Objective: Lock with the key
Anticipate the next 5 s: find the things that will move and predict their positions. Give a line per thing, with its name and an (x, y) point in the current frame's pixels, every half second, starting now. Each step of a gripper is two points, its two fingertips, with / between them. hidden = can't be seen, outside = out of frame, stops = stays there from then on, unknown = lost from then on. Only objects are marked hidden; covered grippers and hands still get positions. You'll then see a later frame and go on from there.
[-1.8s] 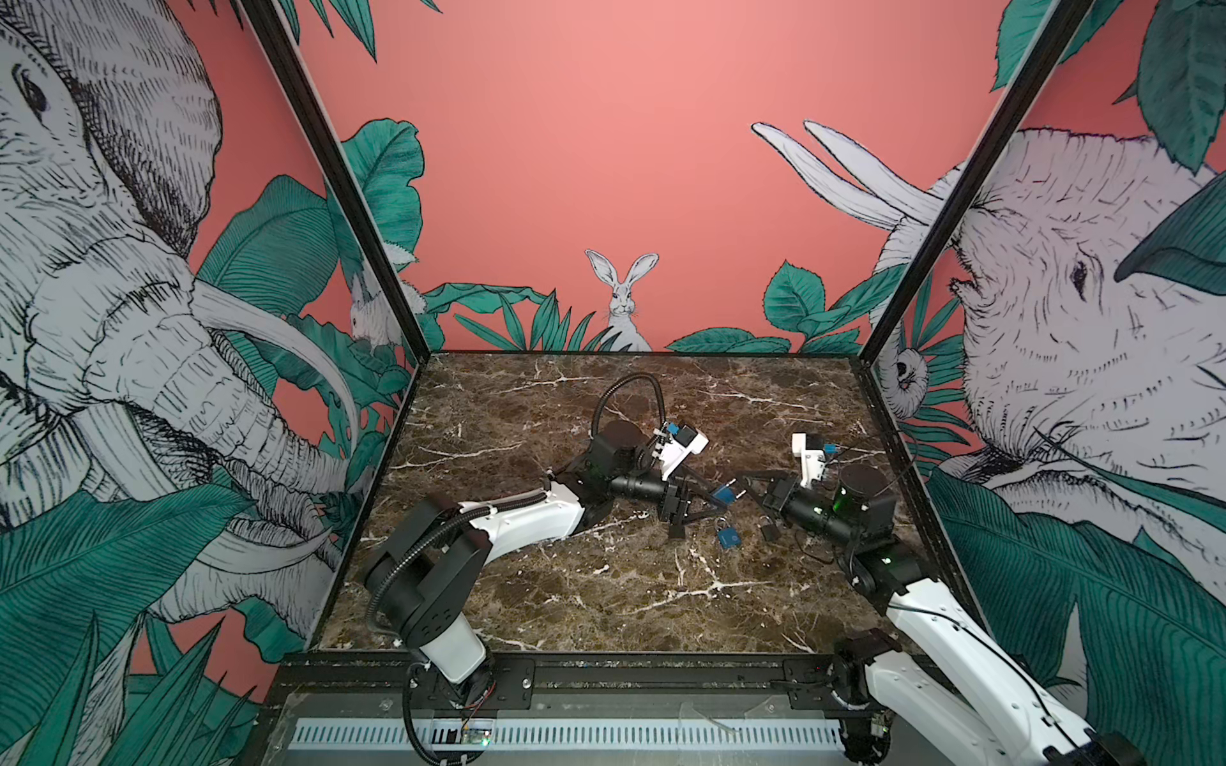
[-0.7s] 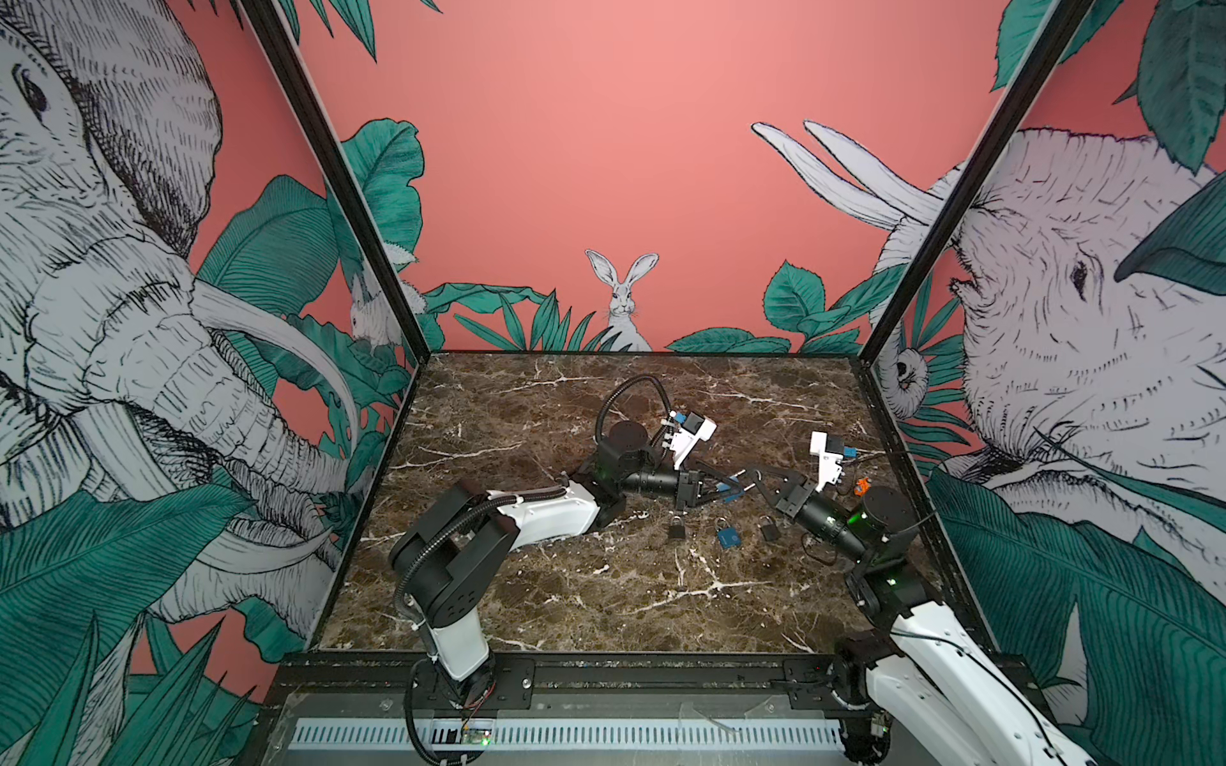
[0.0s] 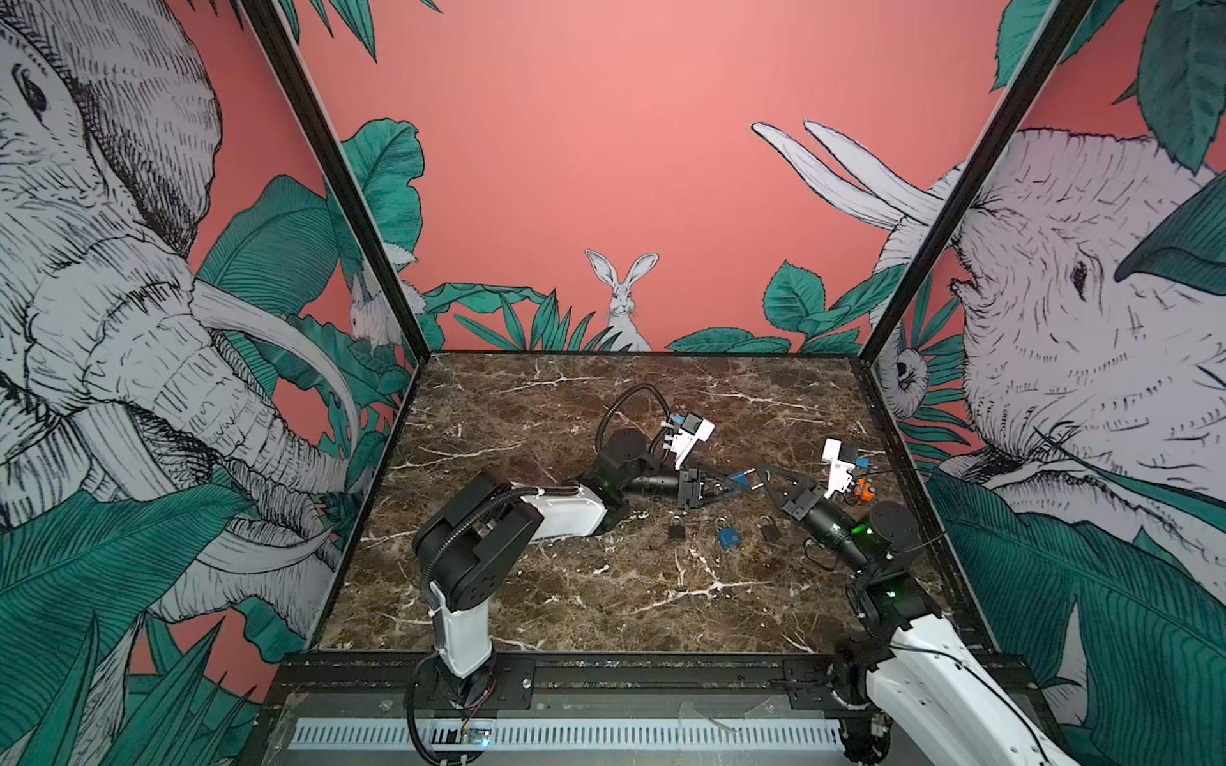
blue padlock: (743, 479) (748, 480) (749, 490) (749, 494) (723, 470) (716, 479) (715, 499) stops
robot's left gripper: (739, 485)/(742, 490) (740, 485)/(741, 487) (740, 492)/(741, 494) (740, 493)/(742, 495) (714, 472)/(715, 474) (705, 503)/(705, 506) stops
robot's right gripper: (757, 466)/(757, 466) (758, 466)/(758, 467) (762, 477)/(762, 477) (764, 481)/(764, 481) (756, 483)/(757, 487) (758, 496)/(761, 495) (748, 520)/(751, 517) (750, 518)/(752, 515) (759, 513)/(766, 509) (745, 508)/(748, 504) (738, 508)/(740, 505)

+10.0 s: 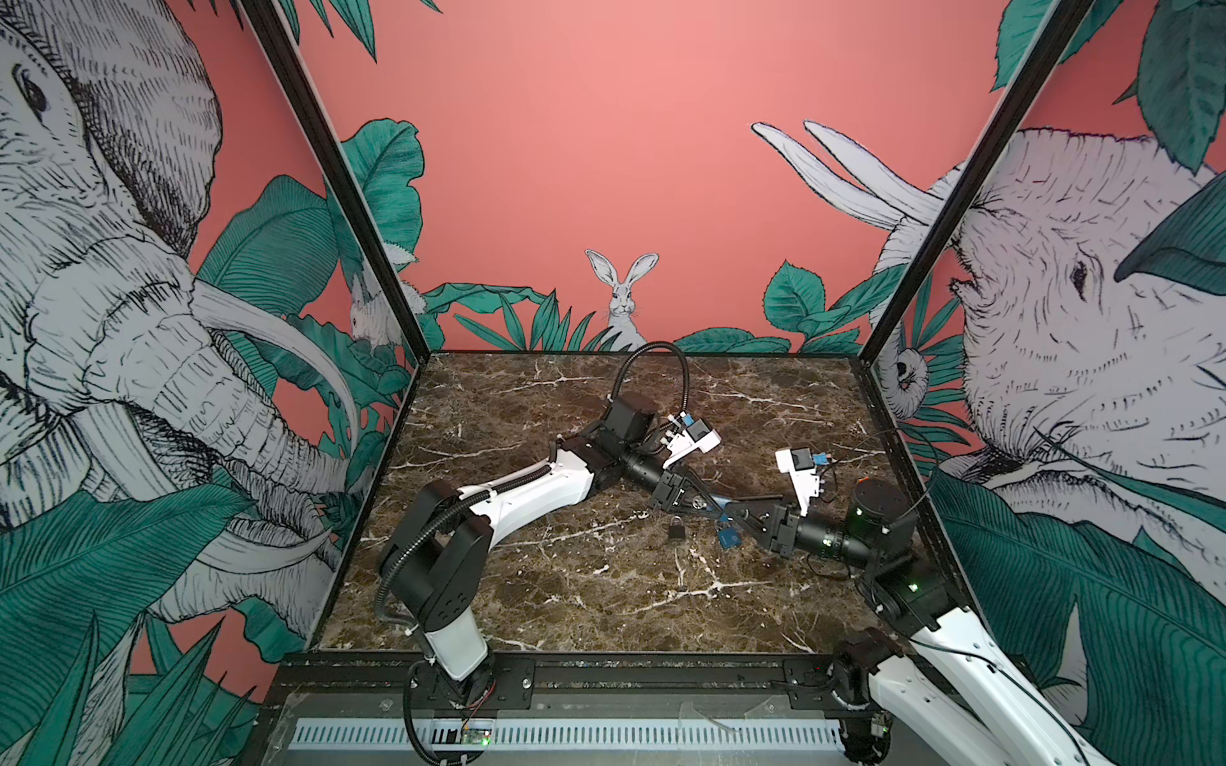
robot's left gripper: (721, 512)/(720, 514) (721, 512)/(720, 514) (721, 511)/(720, 514) (722, 509)/(721, 512) (723, 504)/(723, 506) (725, 503)/(724, 505) (712, 484)/(713, 492) (718, 480)/(718, 484) (715, 495)/(715, 499) stops

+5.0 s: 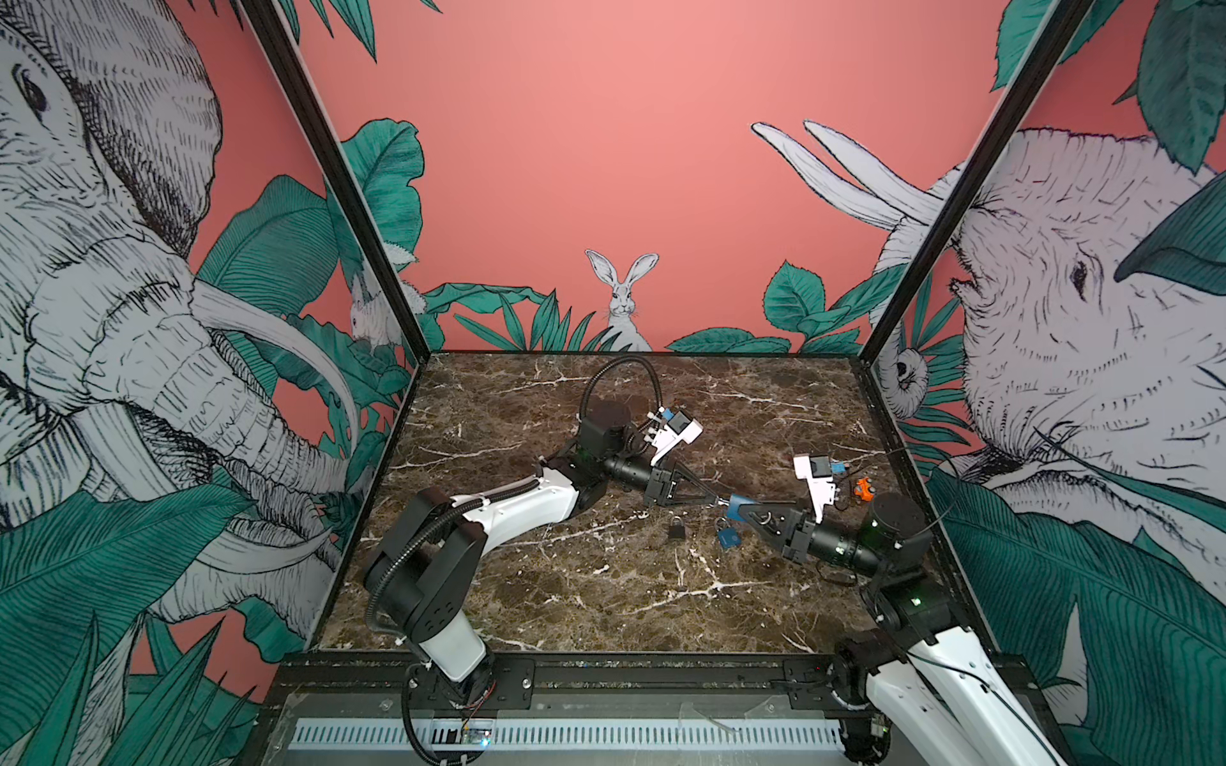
blue padlock: (743, 509) (755, 500) (718, 496) (682, 498) (651, 513) (635, 521) (628, 529) stops
robot's left gripper: (714, 500)/(714, 501) (696, 493)/(696, 493) (613, 488)/(613, 488) (605, 499)/(606, 499) (598, 513)/(599, 513) (601, 519)/(608, 513) (587, 511)/(602, 501) (577, 511)/(595, 503) (578, 512)/(596, 505) (579, 501)/(600, 497) (488, 456)/(526, 447)
robot's right gripper: (740, 507)/(741, 506) (748, 498)/(749, 497) (714, 492)/(716, 493) (676, 498)/(678, 498) (647, 513)/(649, 513) (630, 520)/(632, 519) (622, 531)/(624, 530) (620, 532)/(622, 531) (617, 519)/(626, 511) (637, 472)/(651, 462) (684, 465)/(719, 442)

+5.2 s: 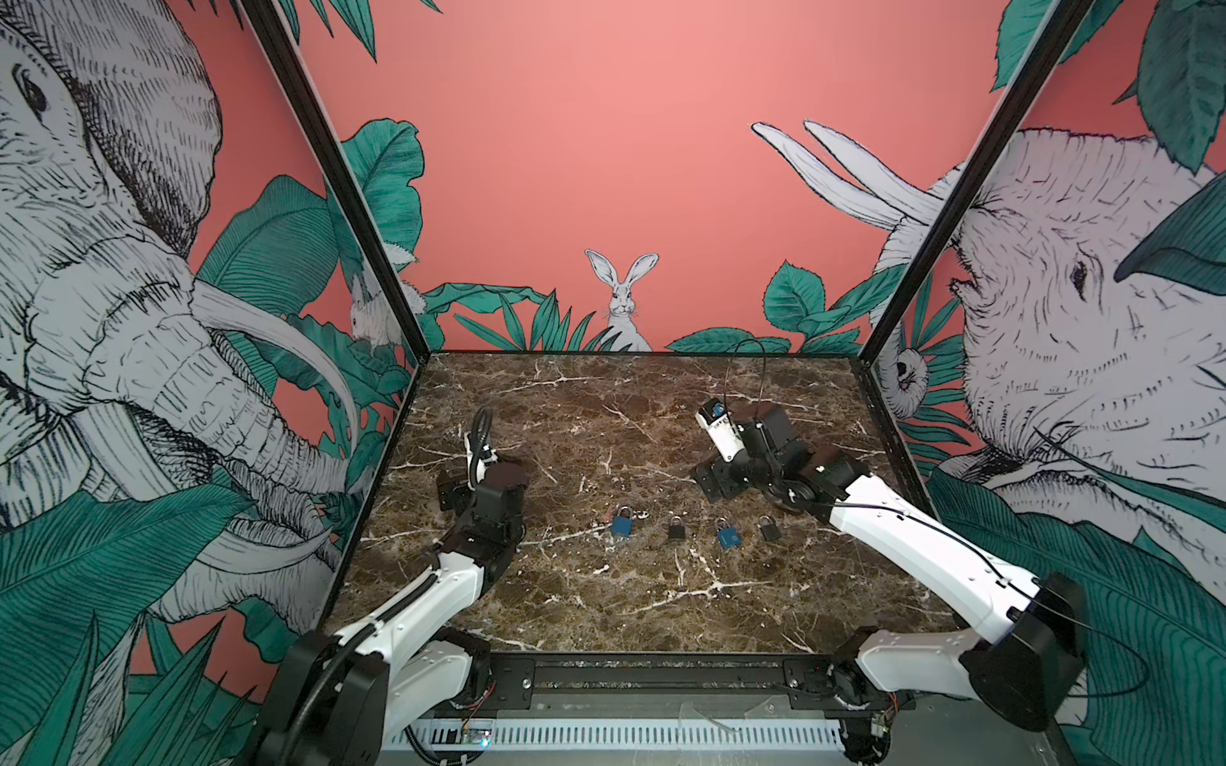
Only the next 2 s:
robot's left gripper: (446, 469)/(495, 456) (447, 470)/(493, 463) (468, 454)/(512, 453) stops
robot's right gripper: (691, 470)/(729, 446) (744, 479)/(790, 468) (804, 466)/(853, 472) (790, 466)/(836, 469) (789, 452)/(833, 453)

